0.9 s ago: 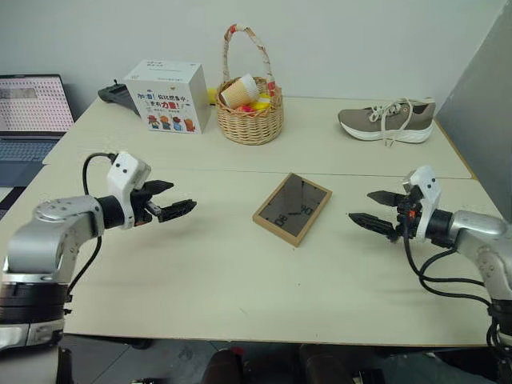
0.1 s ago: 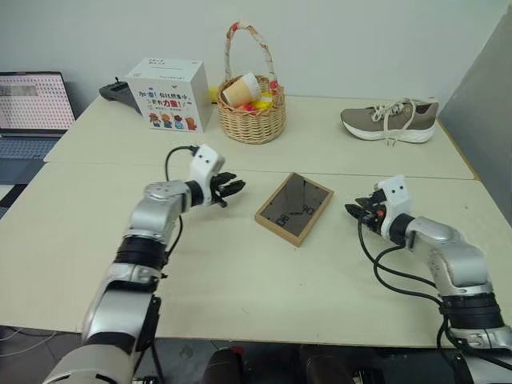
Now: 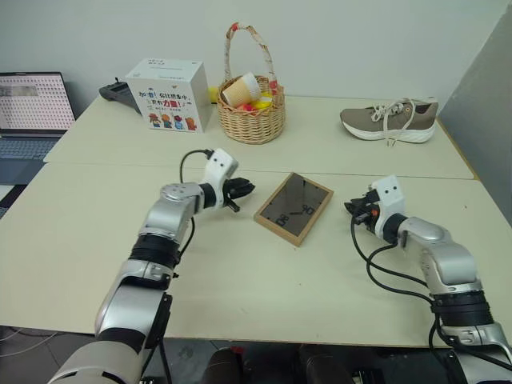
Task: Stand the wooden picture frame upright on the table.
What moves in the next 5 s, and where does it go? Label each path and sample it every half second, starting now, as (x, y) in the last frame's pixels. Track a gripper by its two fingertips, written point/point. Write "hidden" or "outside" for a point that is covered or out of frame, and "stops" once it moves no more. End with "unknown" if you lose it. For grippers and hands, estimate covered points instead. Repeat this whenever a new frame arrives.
wooden picture frame: (294, 210) (280, 218) (266, 227) (258, 232) (258, 232) (254, 235) (248, 240) (240, 223) (241, 201) (248, 205) (260, 219)
left gripper: (250, 182)/(255, 186) (241, 205)/(246, 208) (233, 228)/(236, 230) (225, 248)/(229, 248) (229, 254)/(237, 249) (236, 256)/(246, 249) (248, 258)/(255, 254) (240, 245)/(245, 243) (237, 228)/(242, 228) (243, 231)/(247, 233) (251, 244)/(256, 244)
right gripper: (350, 201)/(344, 204) (324, 211)/(320, 214) (298, 221)/(295, 223) (286, 228)/(284, 231) (286, 225)/(284, 227) (282, 222)/(279, 224) (277, 222)/(275, 225) (291, 189)/(285, 196) (256, 180)/(244, 204) (253, 186)/(238, 216) (308, 187)/(301, 219)

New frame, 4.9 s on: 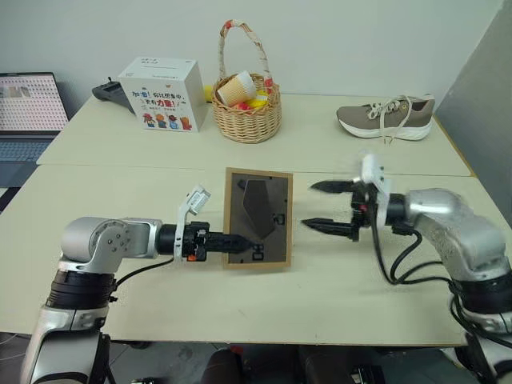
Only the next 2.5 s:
wooden picture frame: (258, 218) (265, 219) (272, 220) (273, 214) (260, 196) (254, 190)
left gripper: (250, 244)/(254, 245) (255, 242)/(261, 240) (261, 240)/(269, 236) (250, 221)/(260, 218) (210, 200)/(234, 211) (195, 194)/(224, 211)
right gripper: (310, 186)/(301, 222) (303, 187)/(300, 210) (297, 188)/(298, 199) (291, 189)/(295, 194) (274, 204)/(272, 210) (267, 210)/(262, 218)

